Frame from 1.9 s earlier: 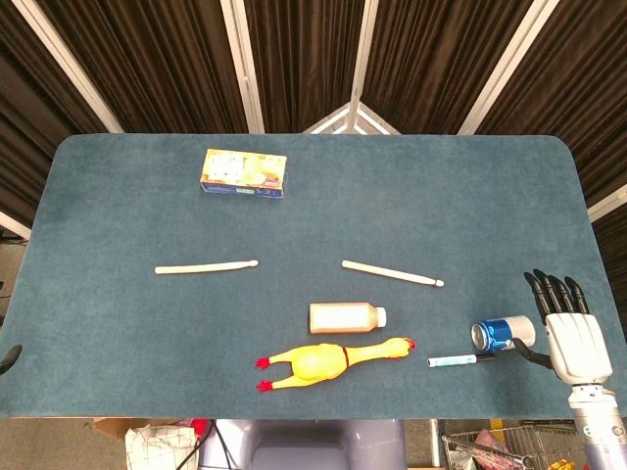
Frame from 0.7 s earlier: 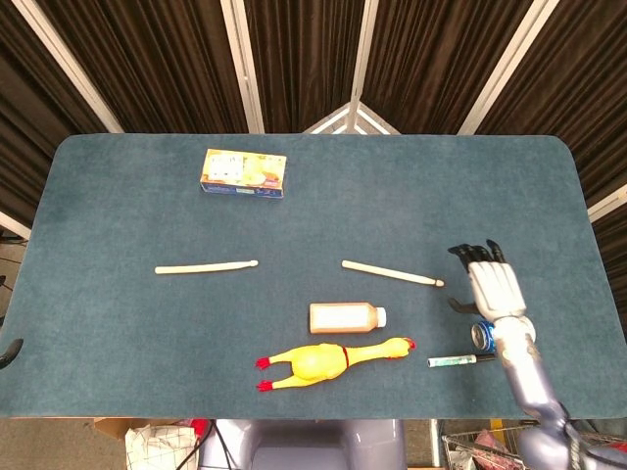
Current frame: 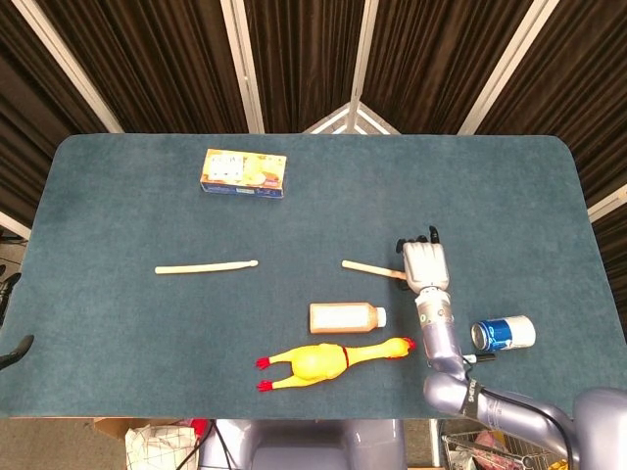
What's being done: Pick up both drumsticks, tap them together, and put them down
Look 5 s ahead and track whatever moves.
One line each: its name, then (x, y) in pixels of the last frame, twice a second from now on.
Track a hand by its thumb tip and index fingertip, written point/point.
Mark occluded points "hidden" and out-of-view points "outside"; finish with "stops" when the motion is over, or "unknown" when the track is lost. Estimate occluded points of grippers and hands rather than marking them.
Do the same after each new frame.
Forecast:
wooden drumstick: (393, 273) (393, 273) (393, 274) (392, 275) (392, 275) (382, 272) (379, 255) (390, 227) (402, 210) (415, 205) (421, 206)
left robot hand: (31, 337)/(19, 274) (29, 335)/(16, 272) (31, 335)/(17, 273) (30, 335)/(17, 273) (30, 334)/(17, 272) (32, 332)/(18, 270) (48, 313)/(45, 253) (94, 283)/(99, 234) (153, 273)/(157, 242) (185, 271)/(187, 251) (189, 274)/(192, 259)
right robot hand: (401, 284)/(398, 252) (402, 285)/(400, 262) (401, 285)/(398, 267) (400, 283)/(396, 269) (398, 282)/(395, 269) (386, 279)/(384, 266) (379, 263)/(381, 249) (387, 234)/(390, 220) (398, 216)/(402, 203) (410, 211)/(415, 198) (416, 211)/(421, 199)

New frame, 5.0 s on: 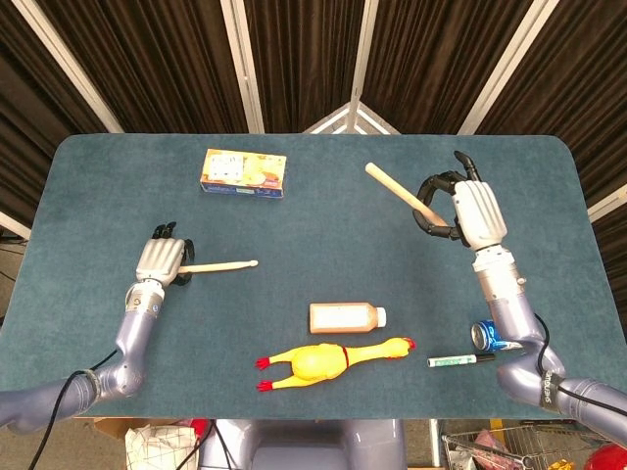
wooden drumstick: (420, 206) (427, 205) (429, 205) (433, 205) (432, 207) (435, 205) (437, 203) (440, 202) (441, 201) (435, 201) (403, 203)
wooden drumstick: (206, 267) (206, 269) (206, 269) (202, 268) (201, 267) (202, 268) (201, 269) (198, 269) (194, 268) (200, 258) (224, 247)
left robot hand: (189, 274)/(192, 258) (194, 276)/(196, 263) (193, 277)/(195, 265) (189, 276)/(192, 263) (189, 276)/(192, 264) (189, 278)/(192, 265) (190, 279)/(192, 265) (187, 278)/(190, 265) (184, 276)/(187, 263) (189, 266)/(194, 253) (215, 258)/(219, 242)
right robot hand: (415, 211)/(420, 199) (422, 210)/(428, 198) (423, 210)/(429, 198) (428, 210)/(433, 198) (427, 211)/(431, 200) (429, 210)/(434, 198) (431, 208)/(436, 197) (434, 207)/(439, 195) (435, 206)/(440, 194) (430, 206)/(435, 194) (399, 209)/(403, 196)

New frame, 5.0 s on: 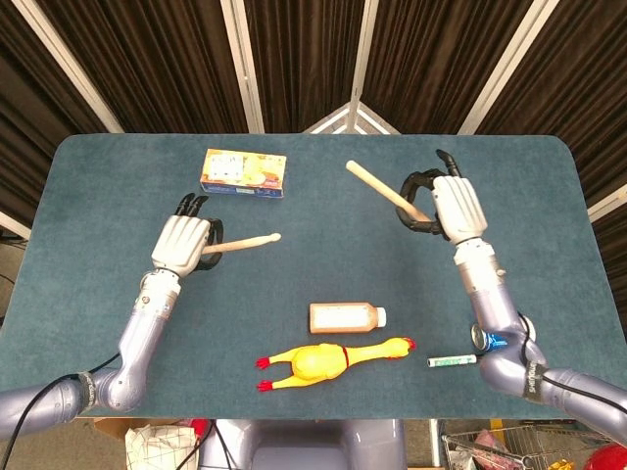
wooden drumstick: (403, 203) (367, 201) (355, 210) (362, 210) (350, 215) (343, 220) (336, 228) (336, 231) (345, 227) (391, 223) (403, 240)
wooden drumstick: (224, 247) (247, 252) (254, 257) (261, 260) (265, 255) (270, 252) (278, 251) (284, 254) (282, 259) (225, 262) (195, 269)
left robot hand: (215, 258)/(219, 242) (243, 261)/(244, 246) (255, 263)/(254, 250) (260, 267)/(258, 254) (264, 261)/(262, 249) (268, 259)/(266, 247) (276, 259)/(272, 246) (281, 262)/(277, 250) (278, 266)/(275, 254) (216, 270)/(217, 256) (184, 277)/(186, 263)
right robot hand: (399, 209)/(403, 196) (363, 206)/(366, 194) (351, 215)/(353, 202) (362, 216)/(363, 203) (352, 222)/(353, 209) (346, 228)/(346, 213) (341, 235)/(341, 220) (340, 238)/(340, 224) (349, 234)/(349, 220) (393, 230)/(394, 216) (404, 246)/(405, 233)

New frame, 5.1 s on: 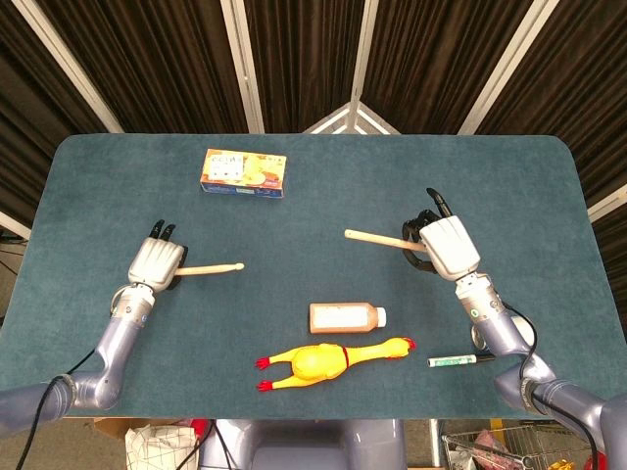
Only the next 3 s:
wooden drumstick: (403, 244) (408, 240) (413, 239) (410, 250) (396, 264) (391, 265) (391, 261)
left robot hand: (179, 278)/(182, 264) (184, 276)/(188, 262) (183, 275)/(191, 246) (188, 272)/(198, 225) (162, 243)/(165, 185) (154, 243)/(156, 184) (161, 256)/(166, 191)
right robot hand: (405, 251)/(406, 237) (411, 246)/(412, 233) (415, 246)/(416, 233) (415, 256)/(414, 243) (408, 273)/(396, 255) (405, 273)/(392, 253) (406, 269)/(393, 227)

